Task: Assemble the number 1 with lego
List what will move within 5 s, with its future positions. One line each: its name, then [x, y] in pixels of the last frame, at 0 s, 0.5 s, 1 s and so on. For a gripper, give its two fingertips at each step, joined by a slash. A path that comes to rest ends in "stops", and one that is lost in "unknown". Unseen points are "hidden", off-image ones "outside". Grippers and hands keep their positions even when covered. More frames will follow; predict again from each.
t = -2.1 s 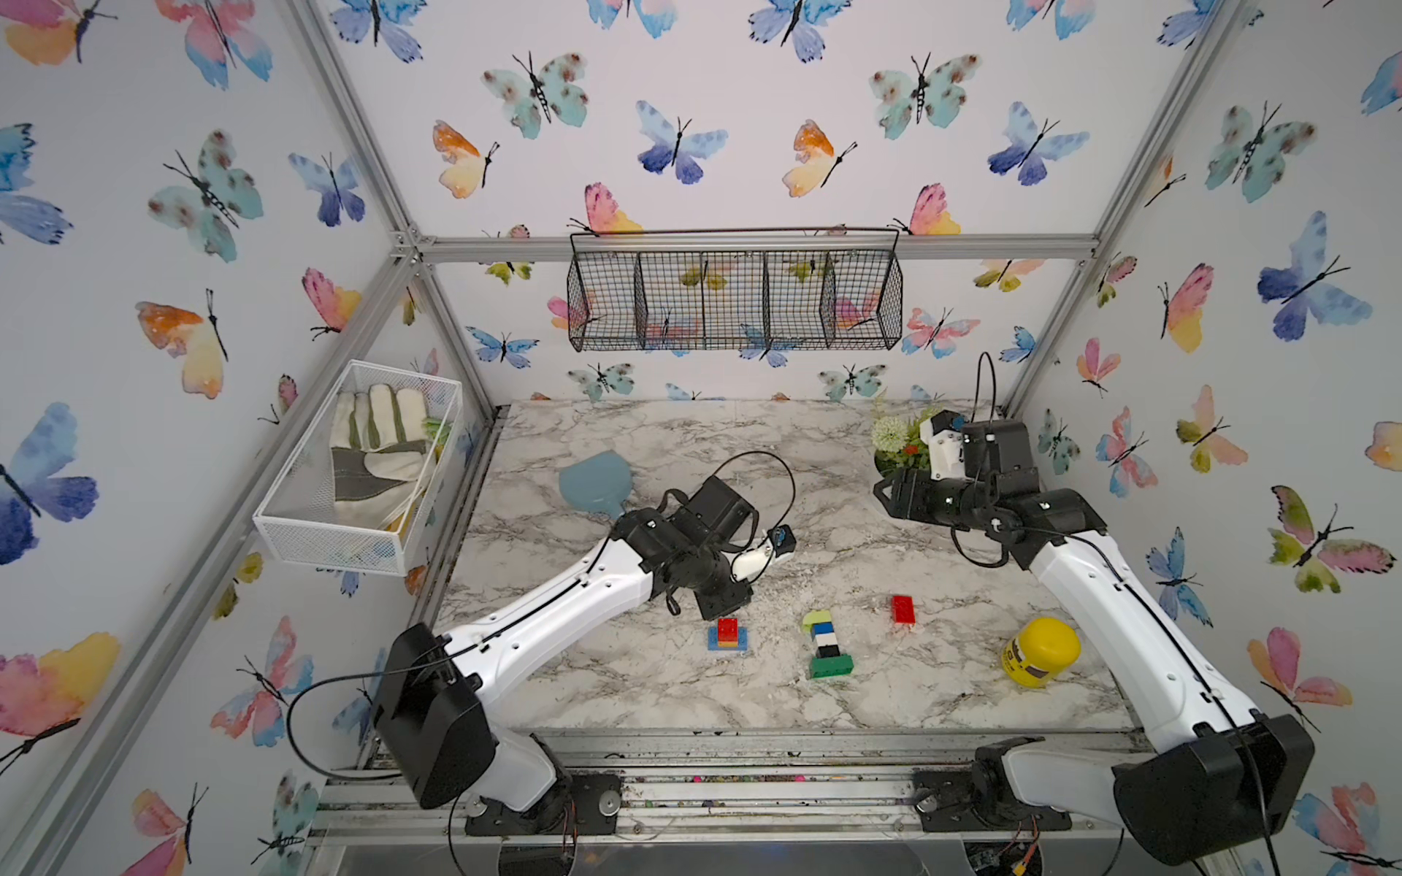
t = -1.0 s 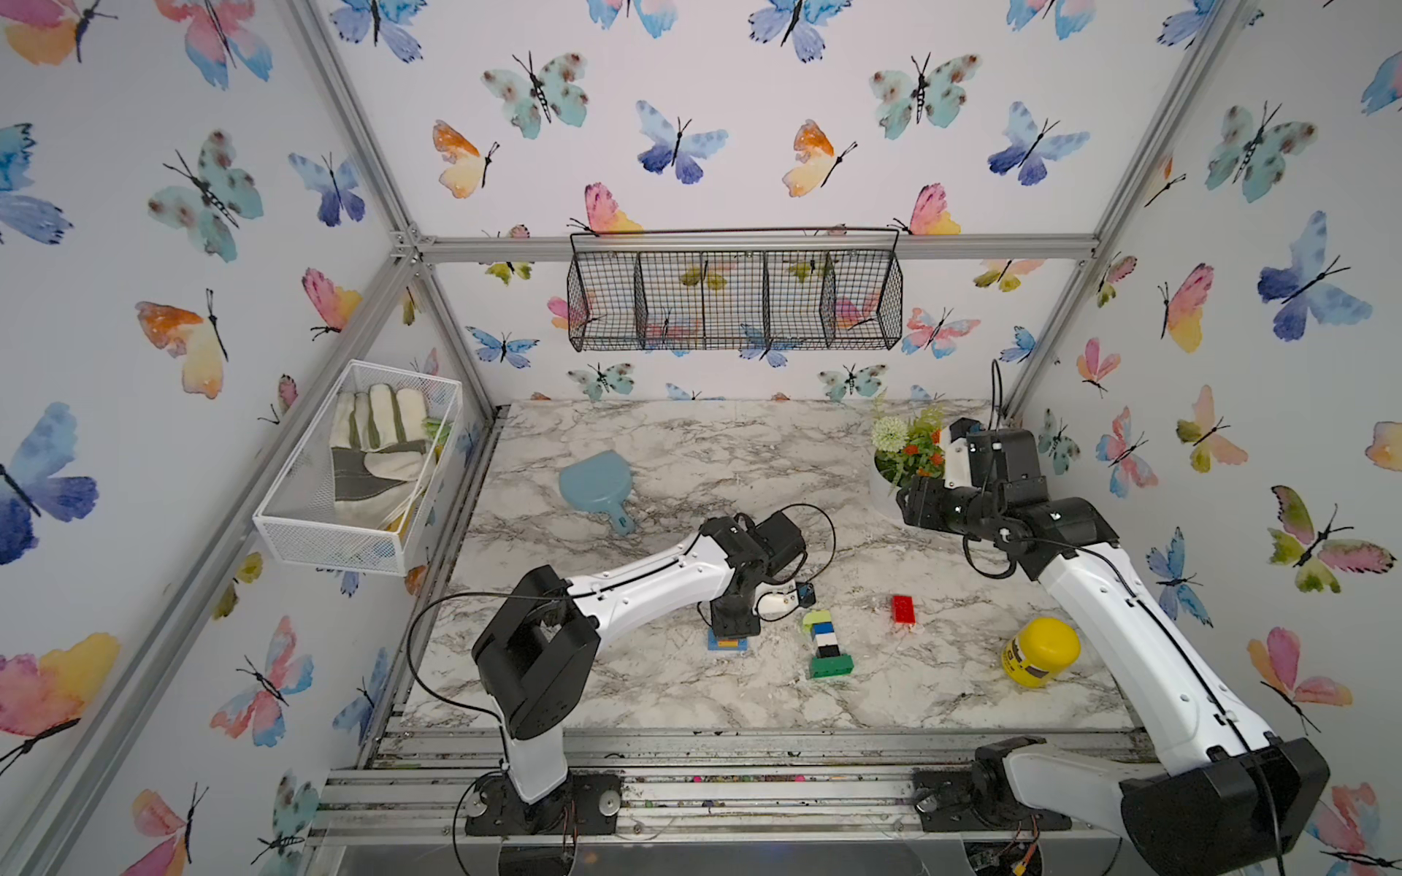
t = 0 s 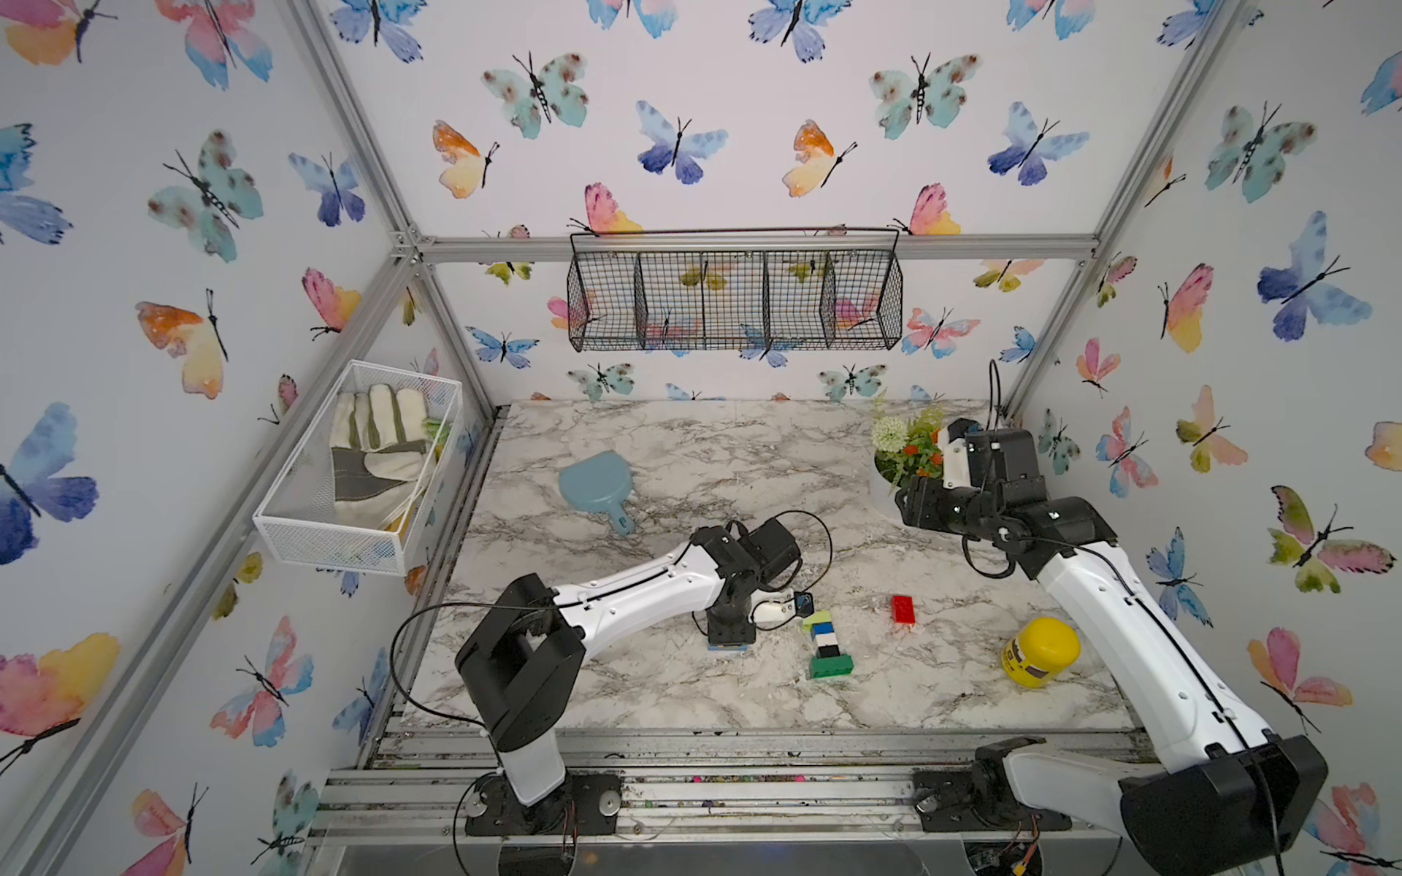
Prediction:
robot's left gripper: [733, 616]/[734, 637] [736, 615]/[735, 636] [736, 615]/[735, 636] [735, 615]/[735, 636] [725, 608]/[727, 650] [731, 580]/[739, 641] [662, 536]/[717, 561] [677, 623]/[718, 609] [697, 624]/[724, 611] [707, 624]/[724, 616] [712, 623]/[722, 618]
robot's right gripper: [899, 493]/[932, 499] [899, 493]/[931, 499] [898, 494]/[930, 500] [898, 494]/[931, 500] [898, 493]/[931, 500] [897, 494]/[930, 500] [814, 539]/[833, 540] [745, 609]/[762, 609] [733, 620]/[746, 621] stops

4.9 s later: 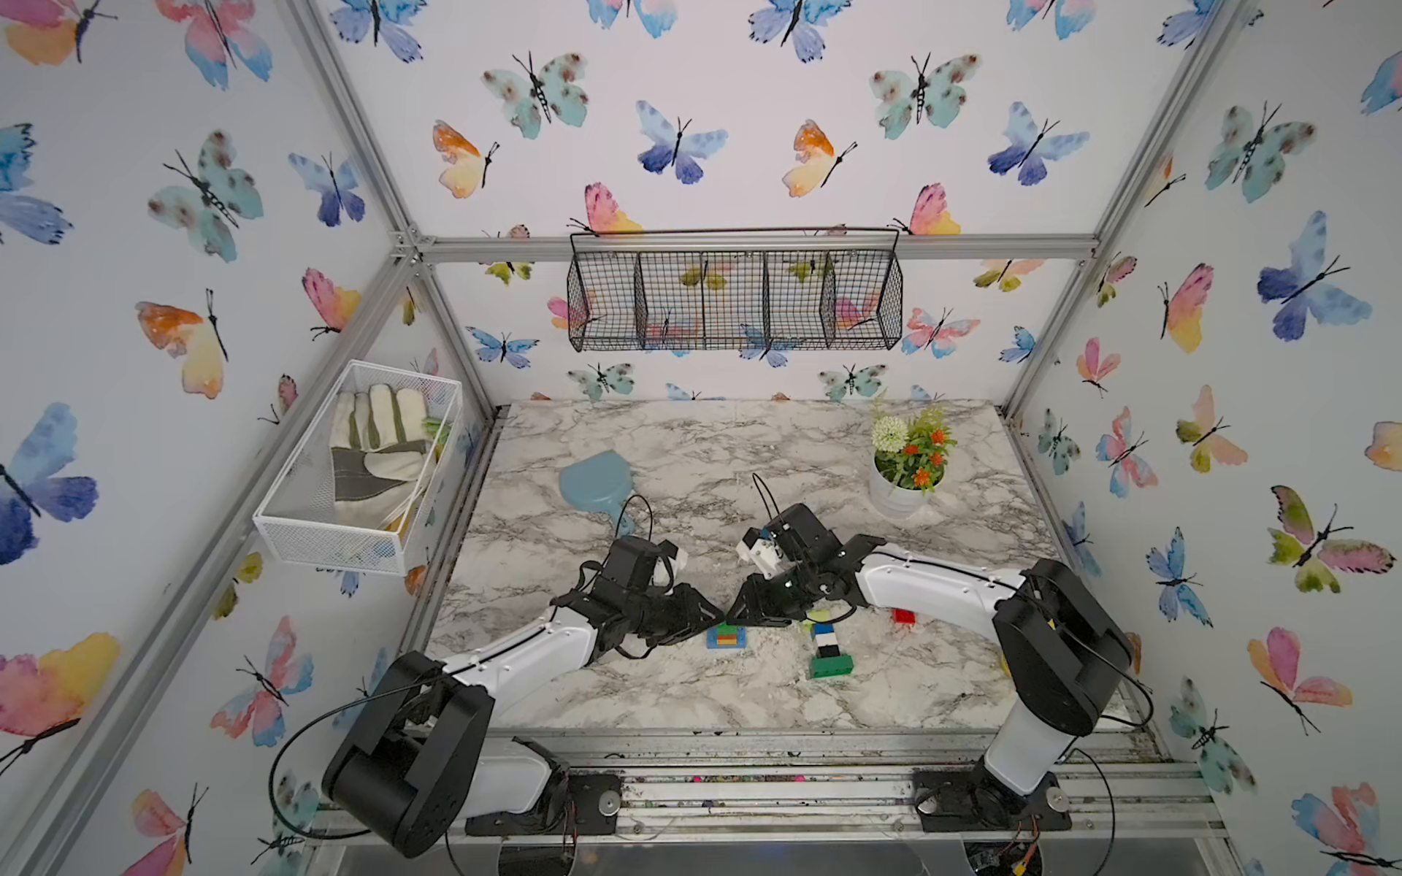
red lego brick: [903, 609] [903, 609] [903, 609] [903, 609] [901, 610] [885, 583] [857, 522] [834, 493] [814, 480] [793, 466] [782, 461]
robot's left gripper: [711, 623]/[722, 618] [715, 622]/[723, 619] [707, 607]/[732, 597] [687, 562]/[716, 555] [679, 553]/[708, 547] [674, 550]/[703, 544] [674, 523]/[704, 518] [741, 492]/[783, 506] [751, 467]/[788, 479] [756, 458]/[791, 472] [767, 456]/[789, 466]
robot's right gripper: [727, 620]/[737, 621] [728, 621]/[737, 621] [728, 595]/[746, 594] [863, 558]/[899, 562] [879, 598]/[914, 599] [881, 609]/[900, 610] [851, 541]/[867, 543] [799, 456]/[806, 466] [789, 448]/[792, 460] [789, 445]/[791, 457] [778, 448]/[780, 460]

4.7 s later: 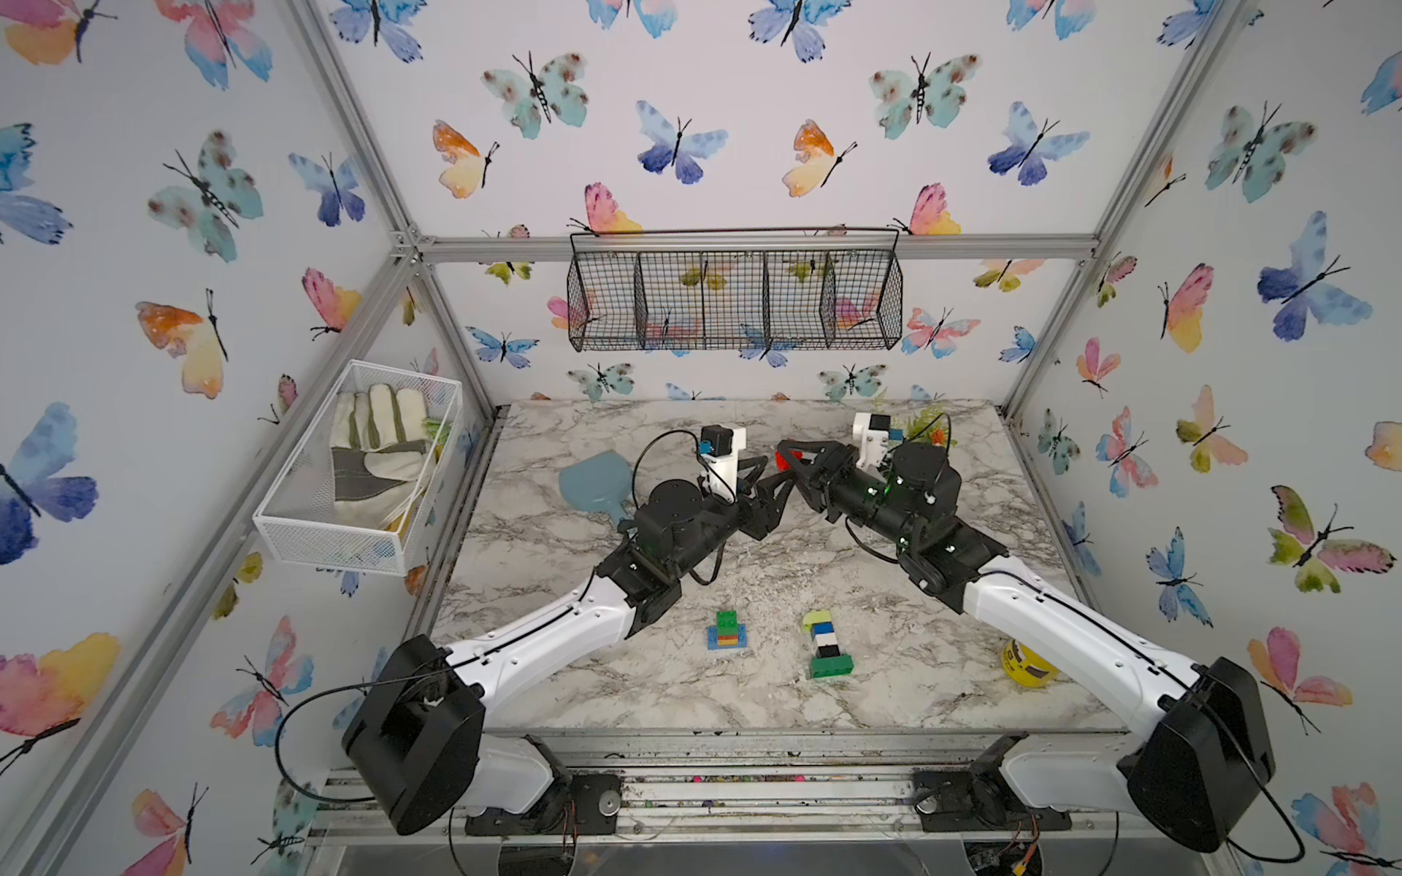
red lego brick: [786, 462] [780, 461] [780, 462] [754, 484] [771, 552] [771, 589] [769, 599] [769, 602] [768, 601] [758, 594] [738, 608]
robot's left gripper: [762, 458]/[791, 470] [768, 453]/[788, 463] [769, 454]/[784, 462] [744, 479]/[757, 492] [763, 542]/[767, 561] [773, 576]/[773, 598] [776, 586]/[775, 608] [778, 589]/[776, 611] [767, 547]/[770, 626] [648, 537]/[703, 557] [631, 611]/[670, 584]
robot's right gripper: [784, 446]/[786, 459] [777, 447]/[778, 460] [777, 450]/[781, 469] [802, 441]/[832, 437] [782, 541]/[795, 524] [787, 595]/[790, 578] [778, 609]/[776, 597] [776, 613]/[773, 606] [773, 610]/[769, 602] [776, 588]/[780, 570] [735, 620]/[734, 598]

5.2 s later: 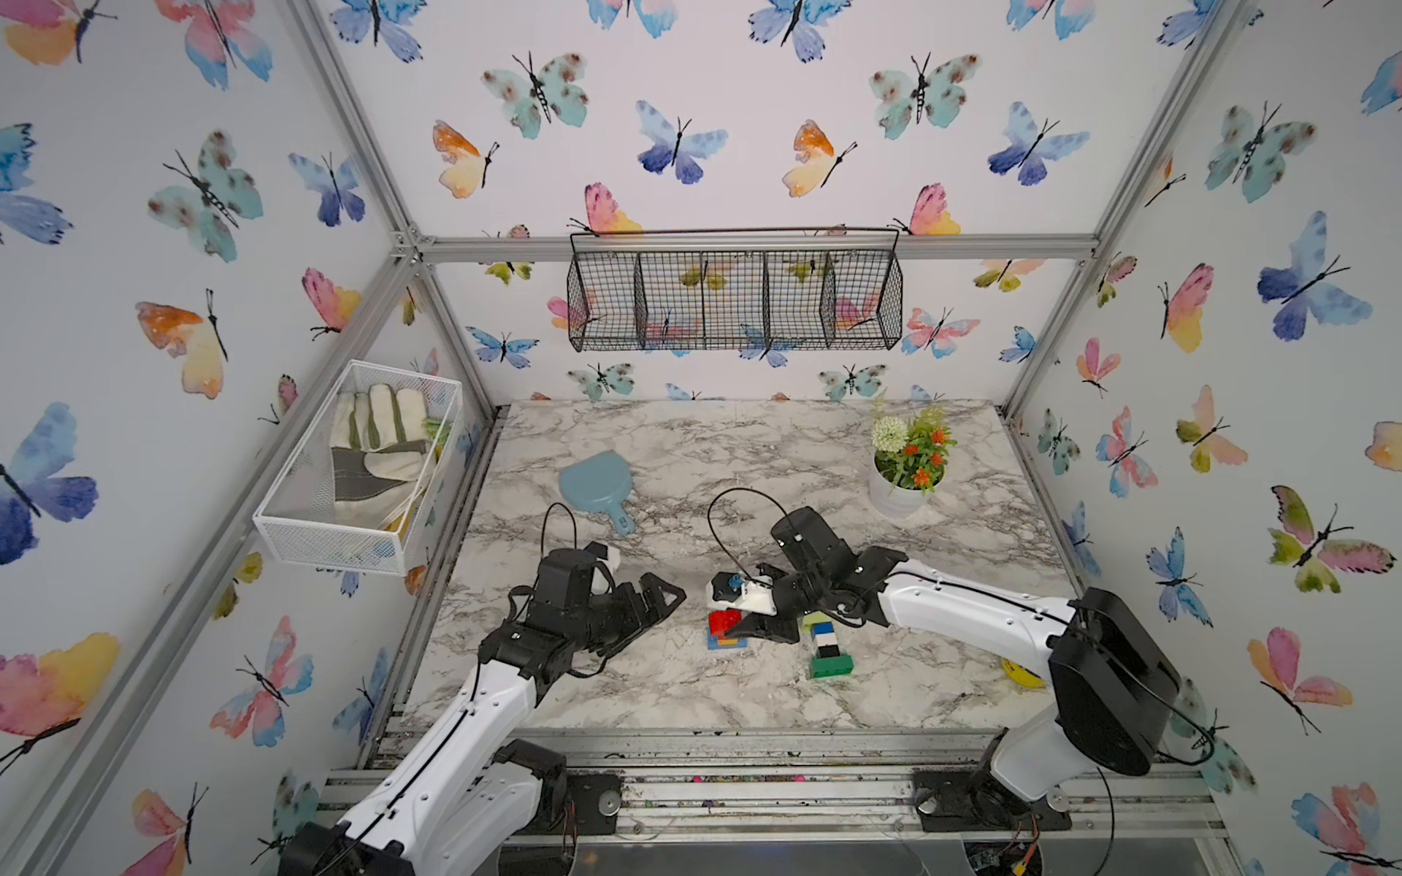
robot's left gripper: [647, 622]/[683, 595] [661, 631]/[696, 604] [662, 631]/[697, 605] [667, 635]/[701, 610] [692, 629]/[724, 610] [703, 625]/[726, 615] [709, 623]/[729, 616] [699, 621]/[731, 611] [686, 600]/[717, 587] [689, 623]/[719, 609] [693, 624]/[719, 612]
robot's right gripper: [727, 631]/[726, 610] [726, 627]/[726, 606] [724, 627]/[724, 607] [721, 628]/[721, 608] [721, 628]/[721, 608] [720, 628]/[721, 608] [731, 639]/[737, 606] [750, 602]/[761, 589] [750, 606]/[764, 594] [735, 608]/[748, 599] [731, 613]/[744, 604]

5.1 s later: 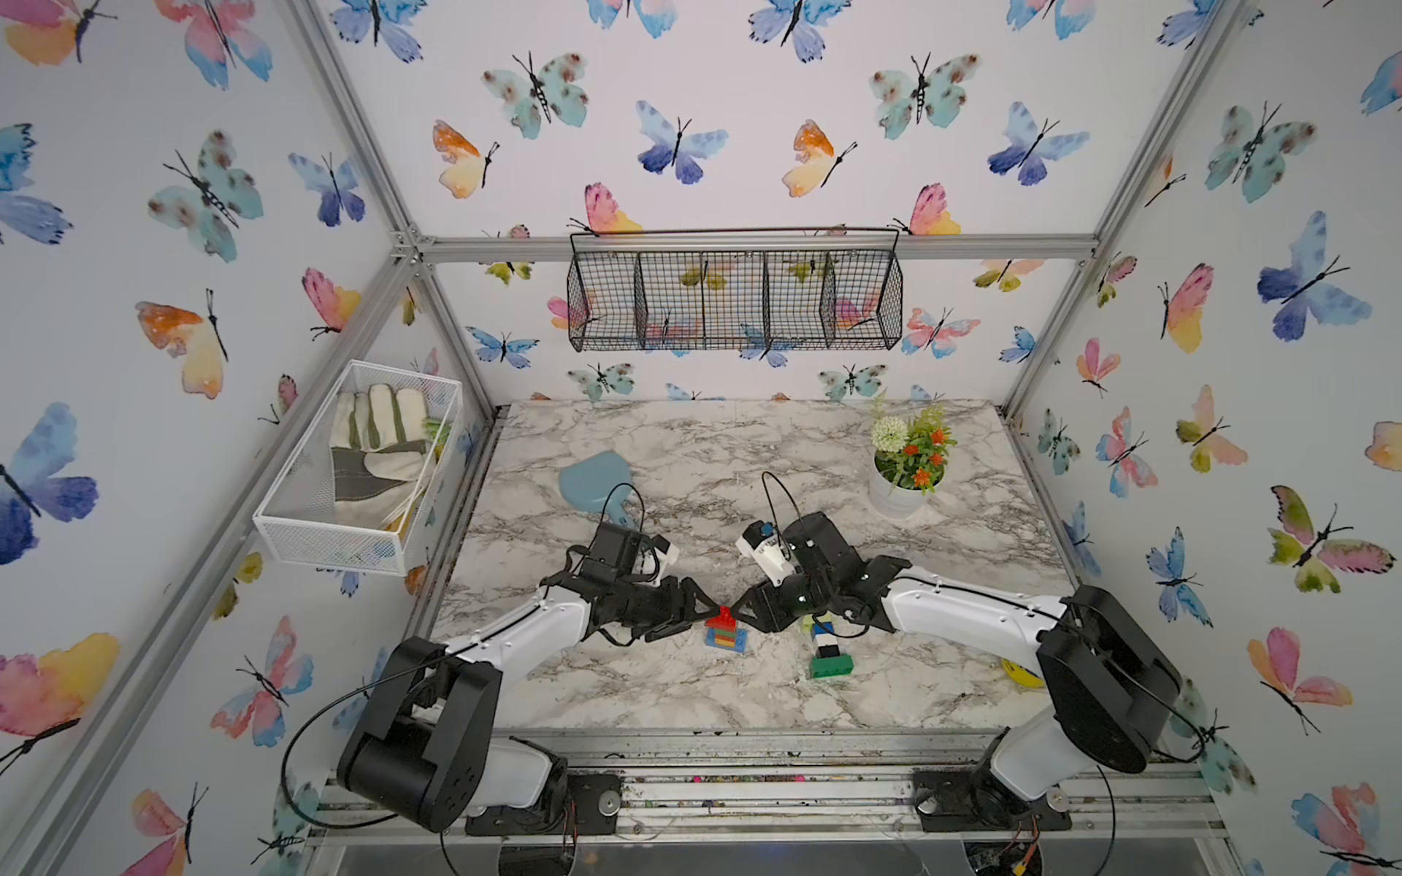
lego stack with blue base: [725, 637] [727, 637] [727, 637] [727, 637] [727, 637] [728, 637] [729, 636] [721, 630] [699, 618] [686, 617] [686, 633]
robot's left gripper: [693, 624]/[719, 612] [673, 592]/[709, 585] [688, 644]/[734, 663] [690, 638]/[737, 656] [705, 629]/[748, 645] [709, 626]/[743, 637] [713, 619]/[740, 628] [726, 606]/[746, 612] [679, 571]/[700, 572] [686, 605]/[706, 607] [679, 620]/[706, 621]
robot's right gripper: [731, 613]/[745, 604] [740, 583]/[761, 567] [769, 576]/[792, 559] [777, 577]/[799, 560] [779, 578]/[800, 561] [778, 579]/[798, 563] [777, 580]/[797, 564] [784, 570]/[804, 557] [812, 539]/[834, 534] stops

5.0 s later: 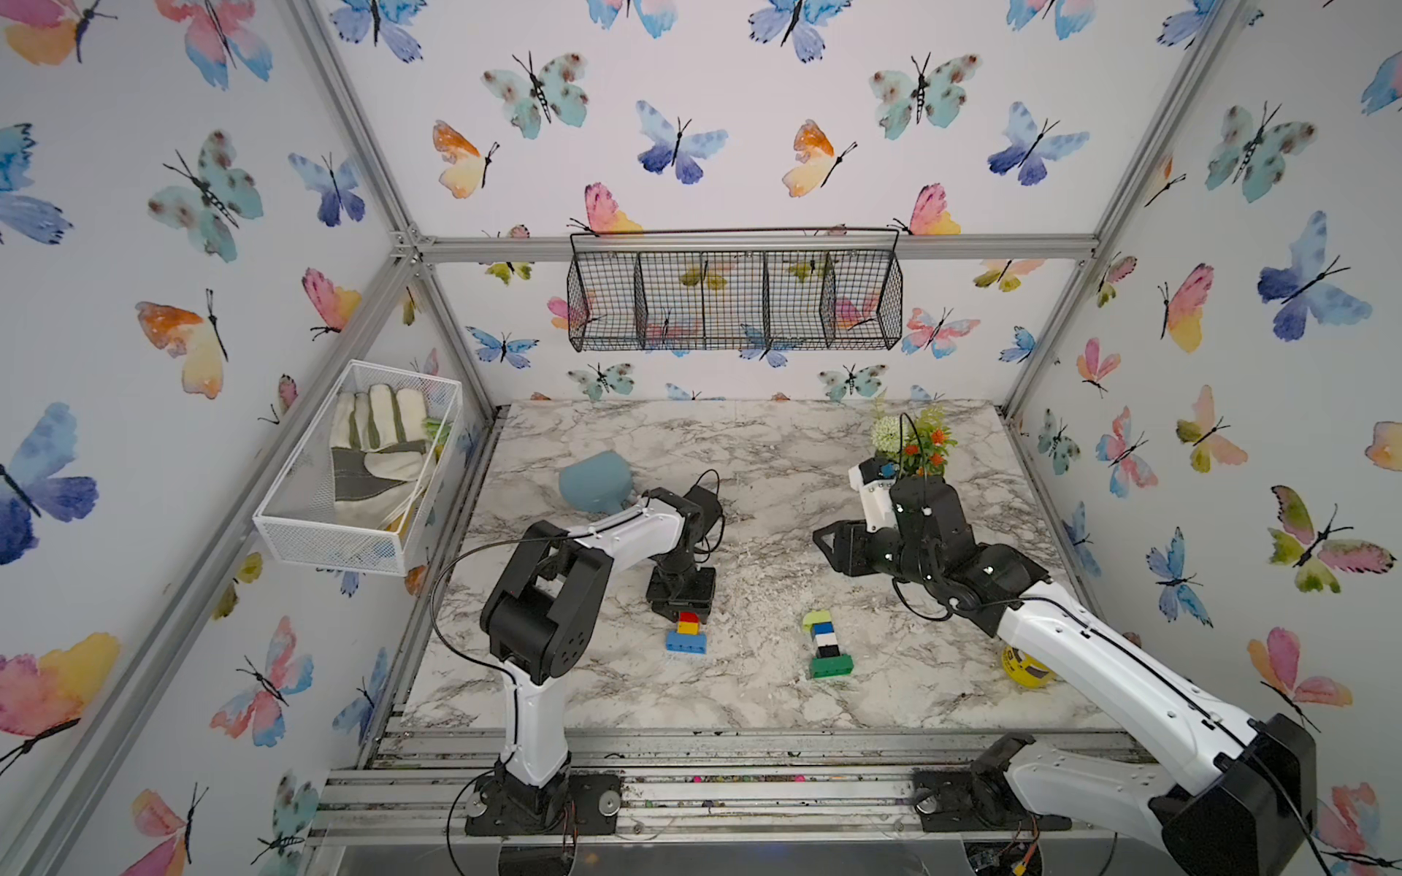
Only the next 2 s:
robot's left gripper: [679, 620]/[706, 621] [659, 610]/[705, 609] [552, 543]/[610, 531] [519, 552]/[577, 543] [541, 547]/[596, 544]
robot's right gripper: [817, 533]/[838, 531] [836, 525]/[860, 524] [923, 550]/[960, 555] [919, 532]/[958, 533] [912, 533]/[965, 532]

